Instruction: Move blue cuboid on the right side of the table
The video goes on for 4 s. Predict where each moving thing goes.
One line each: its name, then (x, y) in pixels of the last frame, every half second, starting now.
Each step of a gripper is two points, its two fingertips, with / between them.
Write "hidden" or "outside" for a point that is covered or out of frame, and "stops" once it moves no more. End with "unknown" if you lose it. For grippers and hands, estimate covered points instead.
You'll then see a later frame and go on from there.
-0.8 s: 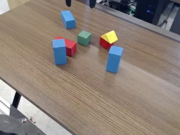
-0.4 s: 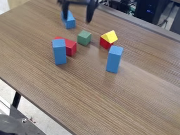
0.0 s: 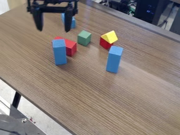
blue cuboid: (60, 52) (60, 52) (60, 52) (60, 52) (78, 49) (100, 45) (122, 42) (136, 44) (144, 50)
black robot gripper: (40, 30)/(67, 32) (40, 45)/(66, 46) (44, 51)/(68, 52) (51, 52)/(69, 52) (70, 48)/(87, 48) (92, 43)/(109, 45) (113, 38)/(131, 41) (128, 40)/(146, 44) (138, 46)/(154, 51)

